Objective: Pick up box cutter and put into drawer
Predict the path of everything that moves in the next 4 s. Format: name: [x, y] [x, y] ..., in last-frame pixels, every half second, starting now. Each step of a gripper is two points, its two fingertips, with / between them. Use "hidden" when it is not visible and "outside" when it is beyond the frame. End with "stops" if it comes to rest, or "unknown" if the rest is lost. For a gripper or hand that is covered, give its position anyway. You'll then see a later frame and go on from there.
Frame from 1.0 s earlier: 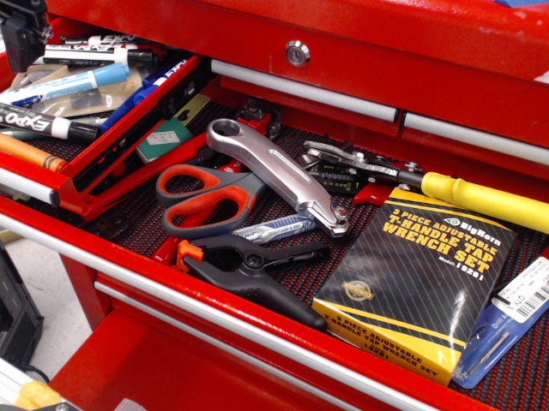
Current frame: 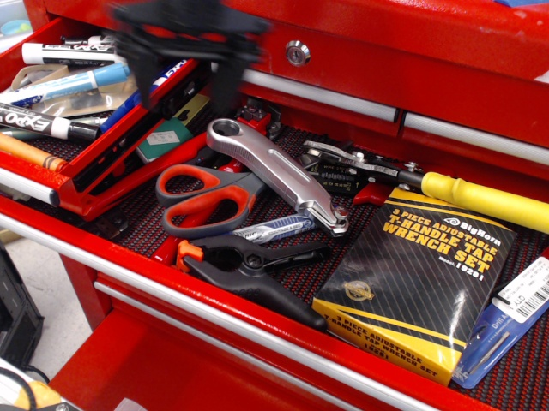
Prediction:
silver box cutter: [276, 171] [276, 171] [276, 171] [276, 172] [278, 174] [268, 165] [221, 122] [151, 102] [80, 81]
black robot gripper: [146, 108]/[221, 105] [246, 164]/[303, 146] [274, 195]/[327, 175] [267, 199]/[314, 182] [270, 198]/[306, 182] [259, 189]/[298, 174] [206, 138]/[255, 134] [110, 79]/[169, 83] [15, 20]/[84, 33]

